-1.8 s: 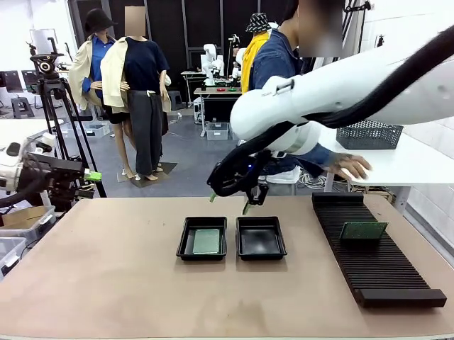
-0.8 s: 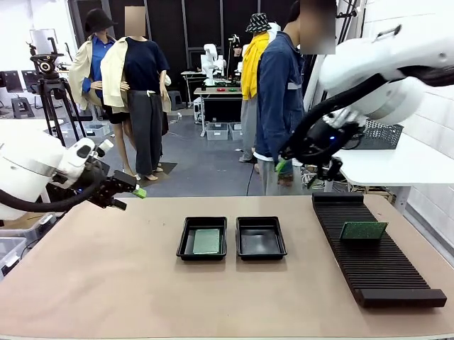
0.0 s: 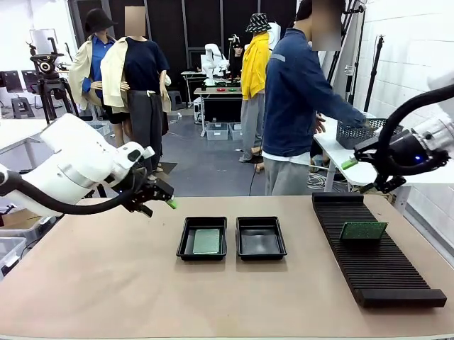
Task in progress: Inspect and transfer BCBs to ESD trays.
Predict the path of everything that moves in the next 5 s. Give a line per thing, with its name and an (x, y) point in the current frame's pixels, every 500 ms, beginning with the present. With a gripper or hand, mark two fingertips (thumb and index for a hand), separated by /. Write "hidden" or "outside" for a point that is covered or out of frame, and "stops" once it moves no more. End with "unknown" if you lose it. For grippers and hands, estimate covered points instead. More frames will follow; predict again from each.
black plastic tray: (202, 238) (202, 238) (202, 238) (202, 238) (202, 238) (202, 238) (202, 238) (202, 239) (201, 239) (193, 238) (186, 238)
green circuit board: (206, 241) (206, 241) (206, 241) (206, 241) (206, 241) (206, 241) (206, 241) (206, 243) (204, 242) (197, 242) (190, 241)
hand on the left: (326, 120)/(325, 131) (326, 120)/(327, 129) (329, 115)/(329, 121) (348, 100)/(351, 104) (356, 99)/(362, 102) (357, 99)/(364, 102) (357, 98)/(364, 102) (367, 96)/(380, 97) (364, 99)/(381, 103) (364, 103)/(378, 107) (364, 107)/(375, 110)
hand on the right: (372, 129)/(375, 135) (367, 132)/(368, 138) (373, 114)/(375, 120) (376, 99)/(379, 103) (376, 103)/(380, 106) (376, 104)/(380, 107) (376, 103)/(380, 107) (377, 102)/(381, 106) (377, 100)/(382, 103) (374, 99)/(379, 104) (371, 99)/(376, 104)
robot's left gripper: (175, 205)/(152, 213) (188, 220)/(163, 227) (193, 228)/(167, 231) (198, 235)/(171, 238) (198, 239)/(171, 242) (195, 237)/(171, 240) (190, 241)/(178, 242) (184, 241)/(183, 242) (184, 241)/(184, 241) (184, 241)/(184, 241) (174, 242)/(173, 242)
robot's right gripper: (359, 192)/(342, 169) (366, 198)/(355, 173) (368, 201)/(362, 173) (365, 197)/(361, 168) stops

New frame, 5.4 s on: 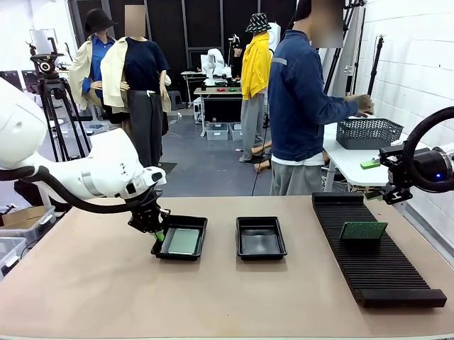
black plastic tray: (180, 237) (158, 237) (138, 238) (118, 237) (97, 234) (85, 236) (73, 237) stops
green circuit board: (184, 241) (163, 241) (144, 242) (124, 241) (104, 239) (92, 240) (81, 240) stops
hand on the left: (364, 110)/(372, 113) (362, 101)/(371, 105) (355, 104)/(363, 108) (350, 109)/(357, 113) (350, 114)/(358, 118) outside outside outside outside outside outside
hand on the right: (369, 98)/(373, 104) (365, 102)/(370, 108) (367, 105)/(371, 110) (367, 109)/(371, 114) (361, 113)/(365, 118) (321, 151)/(320, 156) (292, 180)/(288, 185) (288, 178)/(284, 184) (290, 178)/(287, 184) (300, 178)/(296, 184) (304, 178)/(300, 184)
robot's left gripper: (161, 239)/(160, 239) (139, 237)/(138, 237) (118, 238)/(117, 238) (97, 239)/(96, 239) (75, 236)/(74, 236) (59, 239)/(59, 240) (53, 239)/(52, 239) (52, 238)/(49, 239) (58, 222)/(44, 228) (65, 208)/(41, 217) (65, 208)/(40, 217)

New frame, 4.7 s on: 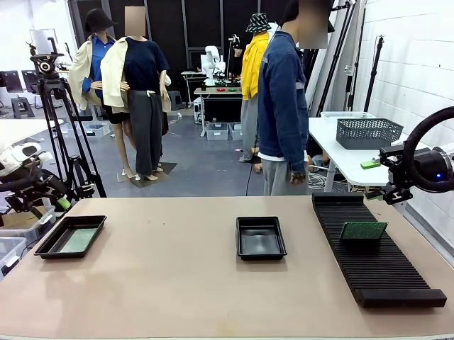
hand on the right: (304, 178)/(301, 184) (304, 178)/(300, 184) (307, 180)/(303, 185) (310, 180)/(306, 186) (311, 180)/(306, 186) (310, 180)/(305, 186) (309, 180)/(305, 186) (309, 180)/(305, 186) (311, 180)/(306, 186) stops
robot's left gripper: (67, 208)/(42, 217) (65, 208)/(40, 217) (65, 208)/(40, 217) (65, 208)/(40, 217) (66, 194)/(44, 209) (44, 172)/(35, 198) (36, 164)/(35, 192) stops
robot's right gripper: (366, 197)/(362, 168) (366, 197)/(362, 168) (366, 197)/(362, 168) (366, 197)/(362, 168) (366, 197)/(362, 168) (366, 197)/(362, 168) (366, 197)/(363, 168) (366, 197)/(363, 168) (366, 197)/(363, 168) (368, 199)/(358, 178) (371, 201)/(361, 194)

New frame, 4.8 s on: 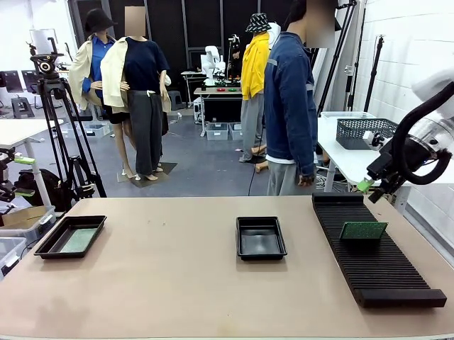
robot's right gripper: (371, 202)/(360, 189) (368, 201)/(365, 204) (367, 204)/(372, 219) (368, 206)/(377, 224) (367, 208)/(376, 227) (365, 217)/(374, 236) (362, 217)/(370, 236) (361, 216)/(368, 232) (362, 222)/(364, 228) stops

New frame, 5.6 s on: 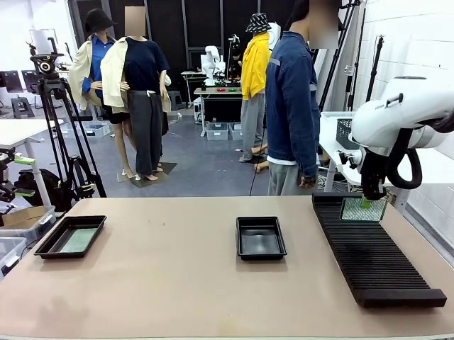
green circuit board: (363, 210) (363, 205) (348, 202) (326, 205) (306, 201) (291, 199) (276, 207) (265, 216) (259, 222) (256, 226) (255, 228)
robot's right gripper: (365, 205)/(365, 206) (365, 199)/(365, 200) (350, 198)/(349, 199) (328, 197)/(327, 197) (307, 197)/(306, 197) (293, 194)/(292, 194) (278, 202)/(277, 202) (266, 213)/(265, 212) (260, 217)/(259, 216) (257, 221)/(257, 221) (256, 222)/(256, 221)

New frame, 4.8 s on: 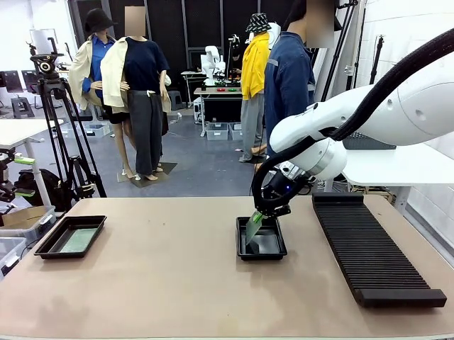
green circuit board: (255, 227) (255, 229) (255, 229) (255, 231) (255, 235) (257, 237) (258, 240) stops
robot's left gripper: (34, 164)/(33, 193) (34, 164)/(33, 193) (34, 164)/(33, 193) (34, 164)/(33, 193) (34, 164)/(33, 193) (34, 164)/(33, 193) (34, 164)/(33, 193) (34, 164)/(33, 193) (34, 164)/(33, 193) (34, 165)/(33, 193) (46, 159)/(45, 188)
robot's right gripper: (256, 221)/(256, 221) (257, 223)/(256, 222) (257, 223)/(257, 223) (258, 223)/(256, 222) (265, 228)/(255, 222) (276, 219)/(252, 208) (285, 215)/(257, 206) (285, 216)/(258, 207) (285, 216)/(258, 207) (285, 216)/(258, 207) (301, 199)/(275, 184)

